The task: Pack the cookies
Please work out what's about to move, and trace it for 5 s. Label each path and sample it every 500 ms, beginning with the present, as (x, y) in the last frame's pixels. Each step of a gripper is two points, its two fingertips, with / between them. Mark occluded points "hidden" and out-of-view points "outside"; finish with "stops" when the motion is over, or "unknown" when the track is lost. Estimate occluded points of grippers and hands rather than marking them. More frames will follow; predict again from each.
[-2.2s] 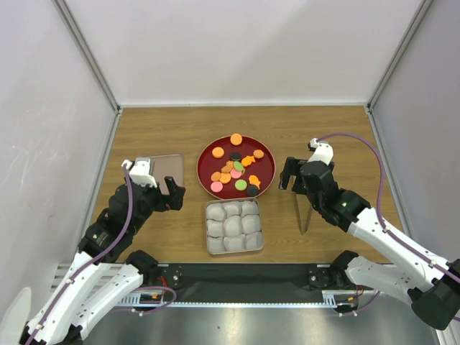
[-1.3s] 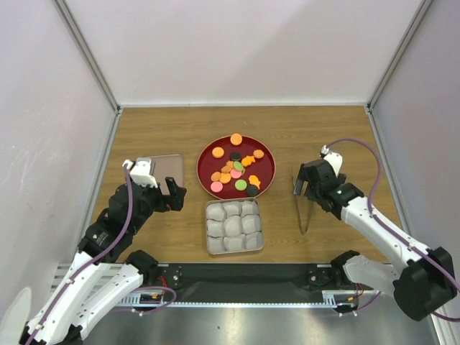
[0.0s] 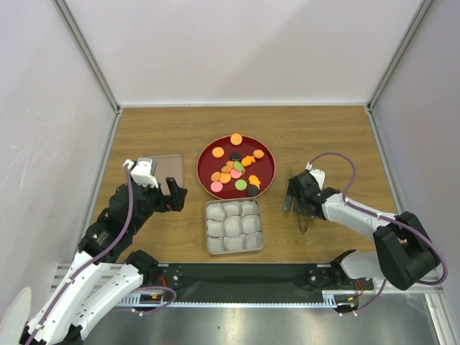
metal tongs: (304, 198) (300, 195) (299, 192) (298, 192) (297, 191) (296, 187) (293, 176) (282, 167) (259, 177) (253, 179) (252, 178)
robot's right gripper: (290, 206)/(312, 211) (290, 201)/(310, 206) (290, 192)/(308, 197) (290, 196)/(309, 201) (290, 197)/(307, 201) (290, 191)/(304, 193) (291, 183)/(305, 184) (278, 169)/(290, 168) (259, 184)/(268, 181) (252, 183)/(261, 180) (254, 181)/(260, 178)

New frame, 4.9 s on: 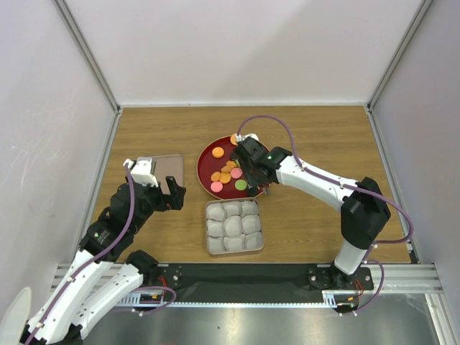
metal tongs: (252, 178) (252, 179) (257, 190) (245, 216) (243, 217) (244, 212) (247, 200) (251, 162) (250, 145) (248, 148) (247, 149)
round green cookie: (239, 165) hidden (231, 175) (218, 208) (218, 211) stops
robot's right gripper: (253, 182)/(260, 179) (257, 179)/(261, 177) (258, 192)/(262, 190) (247, 220)/(251, 217) (245, 222)/(248, 220) (242, 222)/(249, 217) (246, 209)/(252, 206) (251, 168)/(258, 166) (249, 149)/(260, 147) (248, 152)/(259, 150) (245, 155)/(256, 153)

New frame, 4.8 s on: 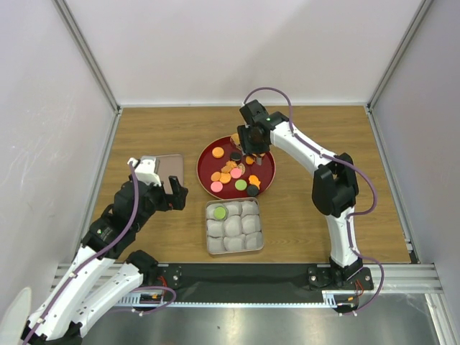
metal tongs: (247, 149) (246, 149) (248, 147) (251, 153) (257, 175) (257, 206) (257, 213) (256, 216) stops
round orange cookie: (236, 139) (236, 139) (240, 139) (241, 143) (237, 160) (233, 193) (234, 202) (234, 206) stops
robot's right gripper: (246, 155)/(257, 153) (244, 154)/(254, 152) (245, 151)/(250, 150) (251, 157)/(256, 156) (255, 184)/(259, 183) (255, 215)/(259, 213) (256, 219)/(260, 217) stops

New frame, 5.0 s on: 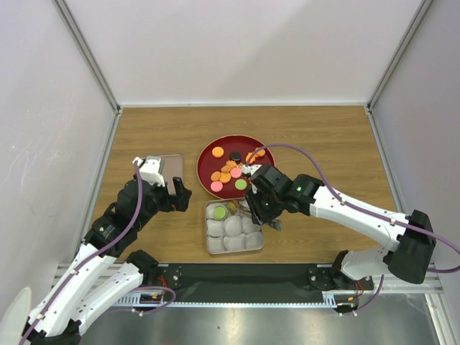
metal tongs: (255, 216) (257, 205) (261, 180) (264, 183) (267, 187) (267, 188) (267, 189) (268, 188) (268, 183) (267, 177) (268, 171)
fish-shaped orange cookie: (254, 181) (254, 181) (254, 181) (254, 181) (254, 181) (254, 181) (255, 181) (256, 181) (257, 179) (256, 173) (251, 166)
robot's right gripper: (254, 221)/(260, 217) (256, 210)/(264, 205) (260, 185)/(270, 181) (264, 186)/(274, 182) (265, 190)/(275, 186) (264, 192)/(274, 187) (264, 192)/(274, 188) (267, 191)/(274, 188) (267, 184)/(273, 182) (267, 179)/(273, 176) (268, 173)/(275, 171)

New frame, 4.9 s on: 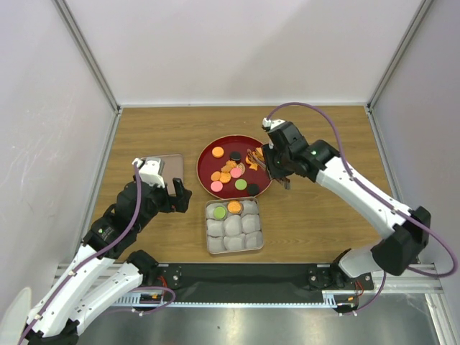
metal tongs: (269, 168) (265, 192) (265, 208) (265, 211) (265, 215) stops
fish-shaped orange cookie: (252, 163) (240, 187) (244, 203) (245, 204) (246, 206) stops
robot's right gripper: (268, 173)/(274, 171) (265, 197)/(271, 194) (265, 212)/(270, 208) (264, 215)/(270, 211) (264, 217)/(269, 212) (264, 218)/(269, 213) stops

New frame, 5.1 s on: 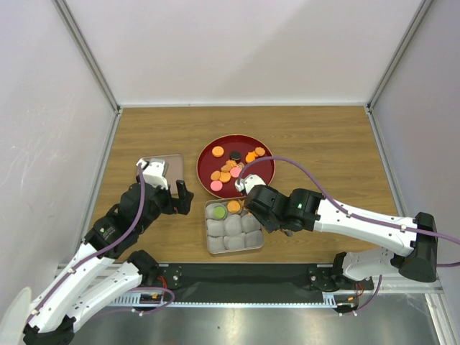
metal tongs: (267, 218) (267, 218) (267, 218) (264, 206) (260, 190) (255, 178) (250, 179) (248, 180) (247, 180) (247, 180) (252, 175)
robot's right gripper: (266, 221)/(271, 215) (265, 221)/(272, 215) (264, 222)/(272, 215) (259, 215)/(267, 208) (262, 188)/(271, 184) (255, 179)/(265, 175) (248, 183)/(258, 179) (245, 186)/(255, 181) (244, 185)/(254, 181) (245, 185)/(255, 181) (252, 180)/(259, 177)

